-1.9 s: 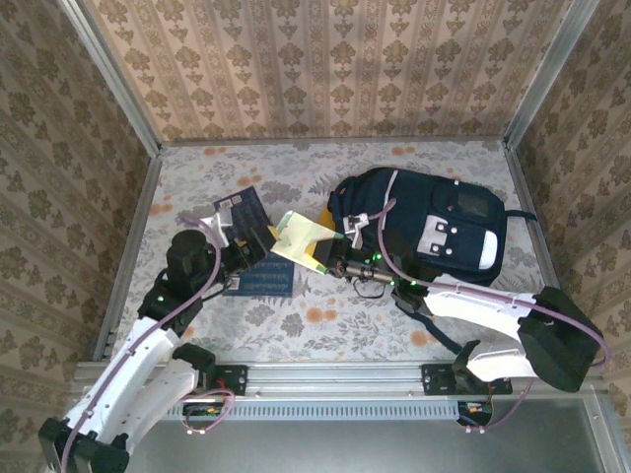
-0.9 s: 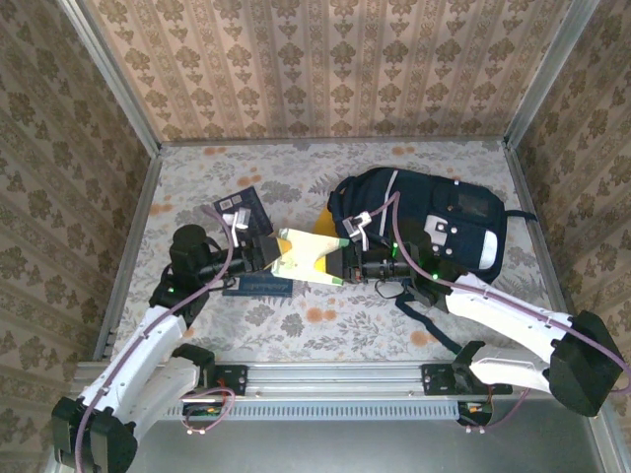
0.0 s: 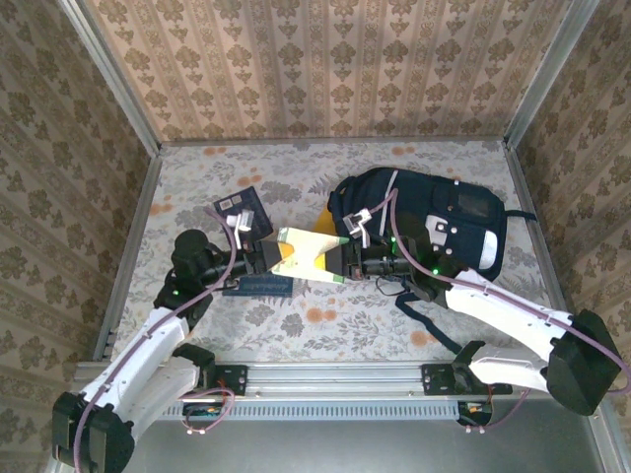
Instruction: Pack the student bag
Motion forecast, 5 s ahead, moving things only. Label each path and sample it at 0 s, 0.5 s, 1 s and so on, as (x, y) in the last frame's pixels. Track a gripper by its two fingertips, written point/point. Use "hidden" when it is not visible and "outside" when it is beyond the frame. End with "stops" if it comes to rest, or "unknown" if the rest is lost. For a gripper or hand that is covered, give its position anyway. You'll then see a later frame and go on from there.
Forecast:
pale green book: (310, 255) (290, 250) (275, 246) (276, 247) (276, 247) (287, 246) (330, 248) hidden hidden hidden hidden
navy backpack: (419, 232) (419, 232) (419, 232) (419, 232) (410, 233) (405, 238) (399, 244) (398, 245) (403, 249) (408, 253) (416, 260)
robot's left gripper: (291, 249)/(292, 249) (262, 240)/(264, 239) (256, 242)/(258, 241) (257, 244)/(259, 243) (257, 244)/(259, 243) (268, 242)/(270, 241) (324, 241)/(326, 240) (385, 233)/(387, 232) (402, 243)/(415, 236) (359, 242)/(375, 235) (298, 236)/(319, 231)
robot's right gripper: (316, 262)/(320, 264) (374, 213)/(390, 220) (384, 188)/(402, 196) (377, 198)/(379, 199) (383, 196)/(384, 196) (394, 204)/(395, 205) (395, 205)/(396, 205) (396, 202)/(397, 202) (401, 202)/(401, 203) (409, 215)/(410, 215) (435, 225)/(436, 226)

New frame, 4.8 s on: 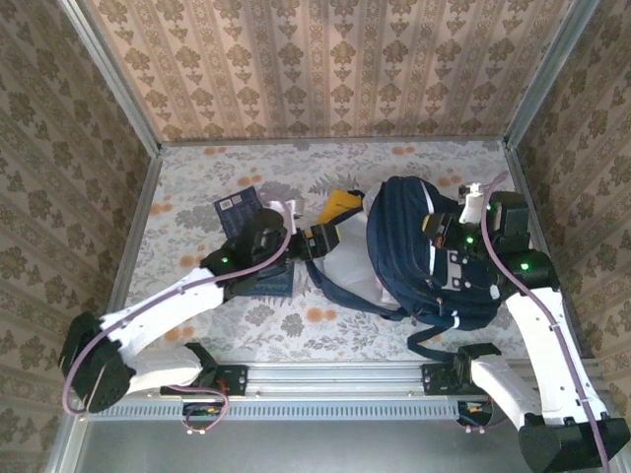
yellow book: (341, 226) (341, 226) (341, 226) (340, 226) (336, 227) (324, 234) (290, 254) stops
blue book: (258, 274) (258, 274) (258, 274) (258, 274) (258, 274) (254, 277) (232, 292) (232, 292) (232, 292) (223, 296) (223, 296)
dark navy book: (244, 218) (244, 217) (244, 217) (244, 217) (244, 217) (241, 217) (228, 221) stops
navy backpack: (411, 255) (423, 268) (428, 273) stops
robot's left gripper: (319, 237)/(339, 233) (290, 244)/(312, 240) (281, 236)/(304, 231) (261, 229)/(283, 221) (234, 234)/(254, 222) (230, 242)/(249, 228) (232, 254)/(251, 239) (248, 264)/(267, 249) (254, 259)/(271, 248) (257, 258)/(269, 249) (263, 253)/(273, 245)
robot's right gripper: (426, 220)/(426, 221) (427, 231)/(430, 231) (411, 224)/(422, 224) (349, 208)/(353, 207) (326, 223)/(330, 221) (309, 238)/(310, 238) (280, 263)/(283, 262) (299, 231)/(311, 229) (299, 240)/(312, 239) (292, 246)/(303, 248) (288, 250)/(293, 253)

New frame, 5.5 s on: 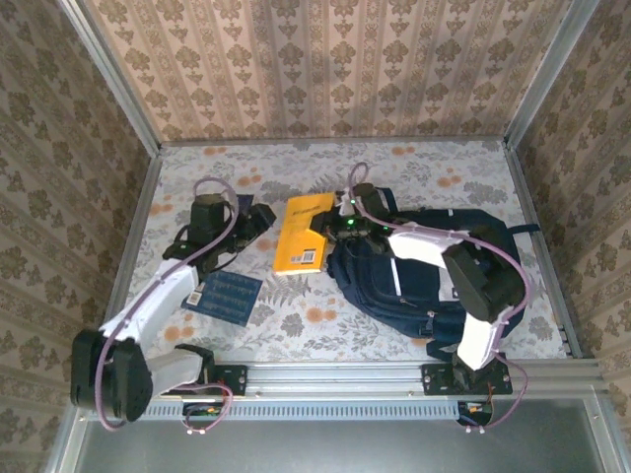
yellow book: (304, 234) (328, 203) (326, 195) (328, 192) (328, 195) (326, 199) (326, 202) (325, 203) (323, 206) (301, 211) (278, 246)
robot's left gripper: (255, 230)/(272, 215) (260, 249)/(272, 226) (281, 243)/(287, 221) (278, 238)/(281, 221) (290, 237)/(295, 217) (294, 224)/(297, 212) (295, 216)/(296, 214) (295, 218)/(296, 214) (295, 219)/(296, 217) (271, 220)/(273, 217) (252, 245)/(255, 243)
robot's right gripper: (307, 227)/(310, 230) (332, 199)/(334, 202) (331, 191)/(332, 194) (337, 190)/(338, 193) (337, 190)/(337, 193) (331, 196)/(331, 199) (333, 199)/(333, 202) (332, 200)/(332, 204) (329, 203)/(330, 207) (339, 210)/(347, 219) (385, 232)/(400, 235)

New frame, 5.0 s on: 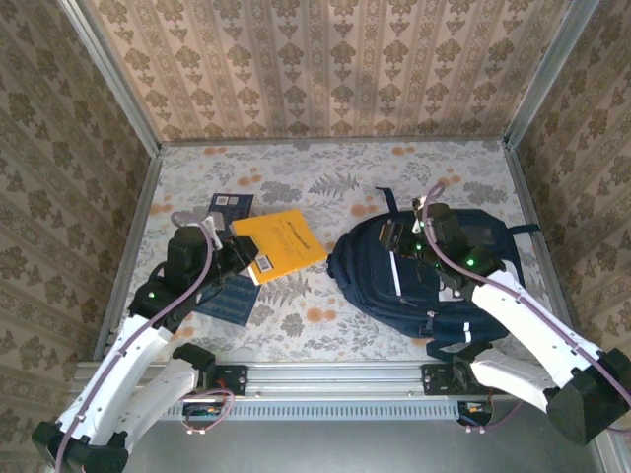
yellow book: (278, 246) (275, 252) (277, 254) (281, 257) (301, 256) (336, 257) hidden hidden hidden hidden hidden
navy backpack: (428, 273) (428, 273) (428, 273) (407, 272) (401, 263) (397, 260) (398, 259) (401, 260) (401, 260) (401, 262) (409, 268)
robot's left gripper: (252, 245)/(255, 243) (248, 250)/(252, 249) (250, 252)/(253, 250) (253, 253)/(257, 252) (272, 245)/(274, 244) (313, 249)/(315, 248) (355, 244)/(357, 243) (394, 250)/(402, 246) (373, 249)/(389, 242) (338, 251)/(355, 243) (247, 256)/(271, 241)
robot's right gripper: (385, 231)/(400, 234) (383, 249)/(392, 251) (382, 256)/(383, 257) (380, 239)/(380, 239) (389, 220)/(390, 220) (388, 216)/(389, 216) (388, 214)/(389, 215) (389, 215)/(389, 216) (392, 215)/(392, 216) (399, 222)/(399, 223) (394, 233)/(396, 235)

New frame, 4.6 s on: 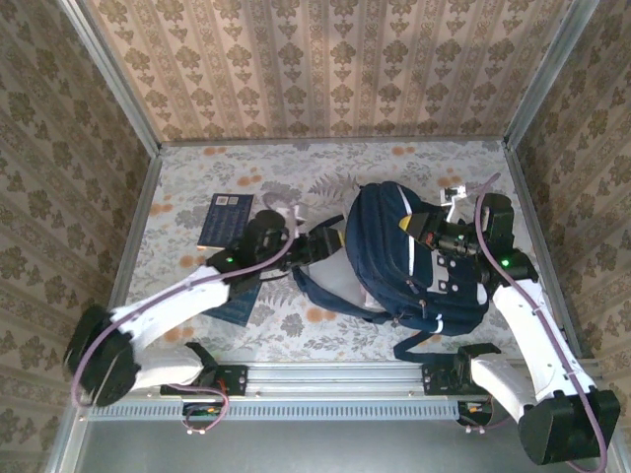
blue book: (223, 296) (223, 296) (223, 296) (226, 292) (238, 284) (252, 276) (251, 285) (247, 299) (249, 298) (246, 298) (254, 289)
navy backpack: (401, 262) (410, 270) stops
robot's left gripper: (324, 247)/(342, 240) (234, 268)/(260, 250) (214, 306)/(240, 284) (212, 315)/(233, 296) (235, 297)/(255, 286) (241, 306)/(260, 297) (221, 310)/(241, 293) (223, 312)/(242, 296) (229, 309)/(244, 296) stops
robot's right gripper: (401, 222)/(402, 223) (392, 237)/(399, 239) (366, 237)/(380, 235) (309, 259)/(317, 256) (284, 255)/(292, 252) (278, 256)/(288, 253) (276, 271)/(285, 268) (273, 301)/(283, 297) (262, 287)/(271, 286) (251, 287)/(260, 288) (261, 289)/(265, 289)

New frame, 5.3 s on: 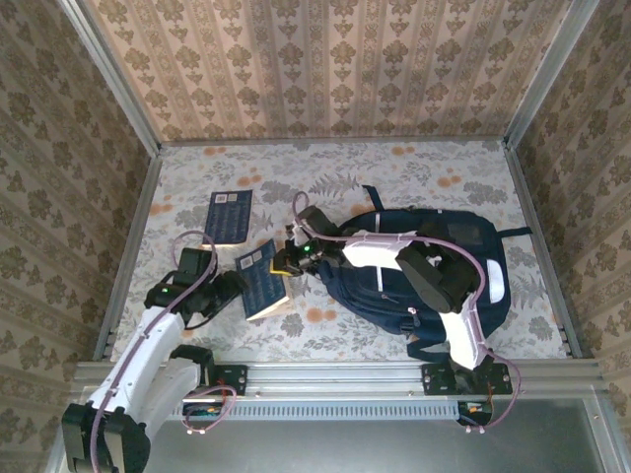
blue book: (262, 280) (262, 253) (258, 241) (259, 237) (263, 226) (269, 220) (276, 221) (286, 223) (308, 222) stops
robot's left gripper: (223, 301)/(240, 286) (236, 287)/(253, 268) (241, 258)/(244, 254) (241, 251)/(242, 249) (252, 235)/(252, 233) (254, 227)/(254, 226) (256, 232)/(257, 231) (258, 235)/(261, 225) (273, 249)/(281, 234) (279, 241)/(286, 229) (283, 234)/(287, 225)
robot's right gripper: (271, 270)/(273, 271) (272, 243)/(273, 244) (273, 236)/(274, 238) (277, 227)/(288, 239) (284, 223)/(295, 237) (279, 211)/(281, 226) (287, 201)/(287, 208) (303, 201)/(303, 203) (328, 206)/(329, 208) stops

